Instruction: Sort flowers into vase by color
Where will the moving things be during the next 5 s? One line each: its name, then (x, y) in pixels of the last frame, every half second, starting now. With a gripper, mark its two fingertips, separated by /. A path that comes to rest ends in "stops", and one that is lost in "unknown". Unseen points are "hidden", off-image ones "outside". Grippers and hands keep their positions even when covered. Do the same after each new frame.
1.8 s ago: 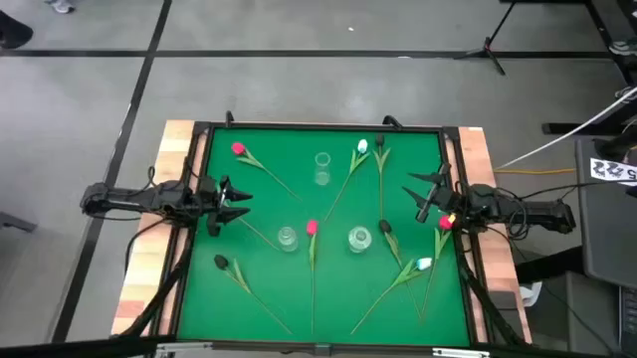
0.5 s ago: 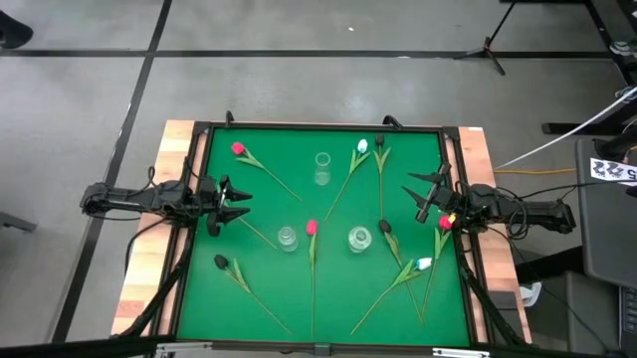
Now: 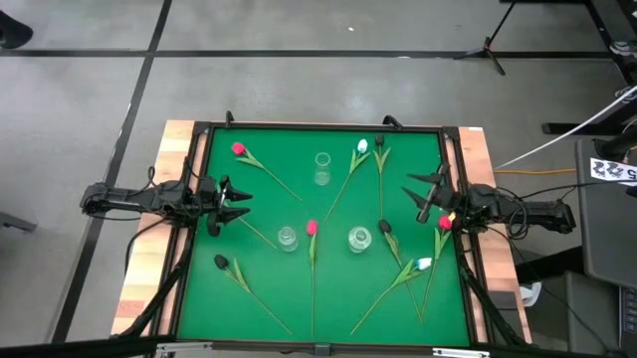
robot's left gripper: (253, 198)/(250, 210) (250, 184)/(247, 189) (248, 178)/(247, 183) (243, 175)/(239, 180) (250, 166)/(250, 174) (266, 160)/(273, 166) stops

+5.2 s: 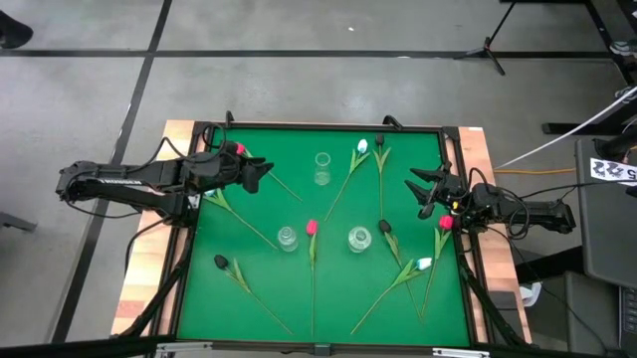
robot's left gripper: (267, 160)/(274, 164) (267, 160)/(274, 164) (269, 166)/(276, 169) (271, 169)/(277, 172) (268, 173)/(275, 176) (267, 172)/(274, 176) (267, 171)/(274, 174) (265, 171)/(273, 175) (270, 178)/(276, 184) (258, 158)/(269, 159) (257, 170)/(270, 168)

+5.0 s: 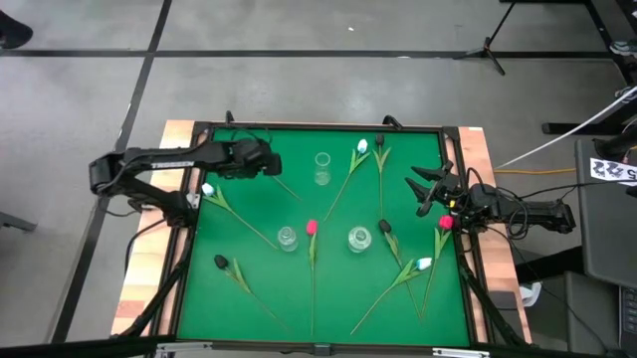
pink tulip: (263, 168) (263, 168) (263, 168) (264, 159) (265, 150) (267, 141) (265, 100) (269, 89) (274, 92) (289, 89) (304, 87)
robot's left gripper: (257, 170)/(270, 168) (261, 170)/(271, 162) (263, 173)/(272, 164) (266, 174)/(271, 168) (268, 170)/(268, 170) (273, 144)/(273, 144) (274, 116)/(274, 116) (283, 109)/(283, 109) (288, 115)/(288, 115) (293, 110)/(293, 110) (313, 107)/(313, 107)

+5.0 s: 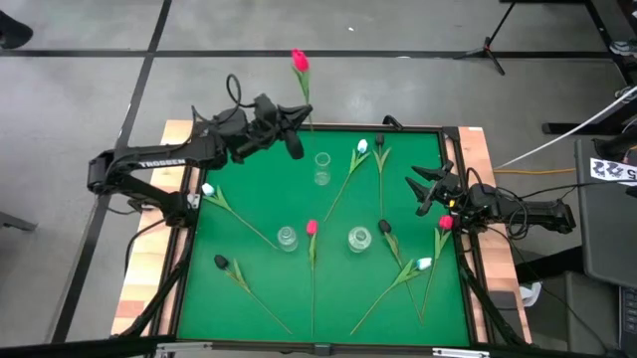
pink tulip: (304, 87) (319, 106) (322, 120) (325, 130) (333, 140) (335, 148) stops
robot's left gripper: (313, 107)/(313, 107) (331, 121)/(331, 121) (325, 132)/(325, 132) (328, 139)/(328, 139) (330, 144)/(331, 146) (325, 138)/(332, 150) (322, 161)/(327, 176) (314, 215)/(320, 227) (313, 266)/(322, 273) (306, 282)/(317, 285) (310, 272)/(321, 273)

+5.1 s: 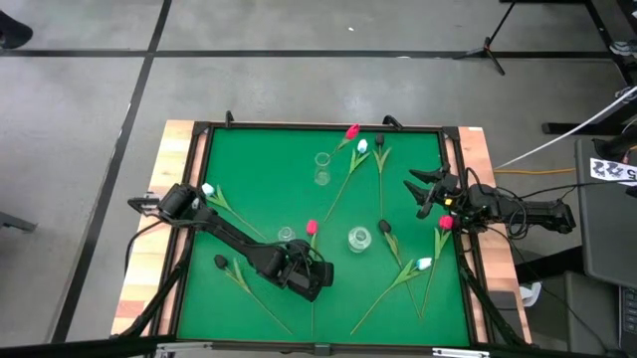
robot's left gripper: (310, 270)/(322, 271) (312, 269)/(321, 269) (316, 270)/(321, 271) (317, 278)/(318, 278) (319, 278)/(320, 278) (324, 281)/(333, 284) (313, 274)/(327, 279) (315, 263)/(328, 267) (309, 271)/(323, 274) (315, 269)/(328, 272) (316, 268)/(326, 270)

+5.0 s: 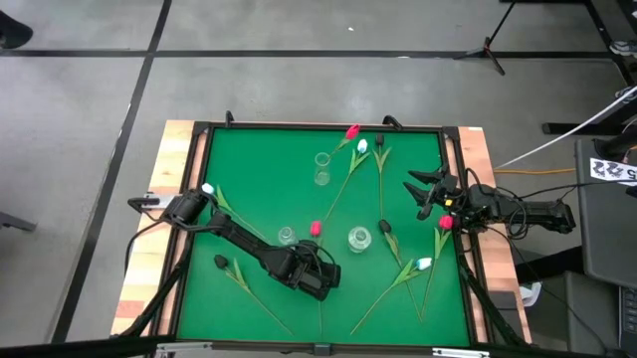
robot's left gripper: (316, 268)/(326, 270) (318, 267)/(321, 268) (317, 271)/(317, 271) (318, 269)/(318, 269) (324, 270)/(326, 271) (325, 274)/(328, 275) (312, 271)/(315, 271) (316, 276)/(319, 277) (316, 280)/(330, 286) (313, 273)/(330, 278) (314, 271)/(326, 275)

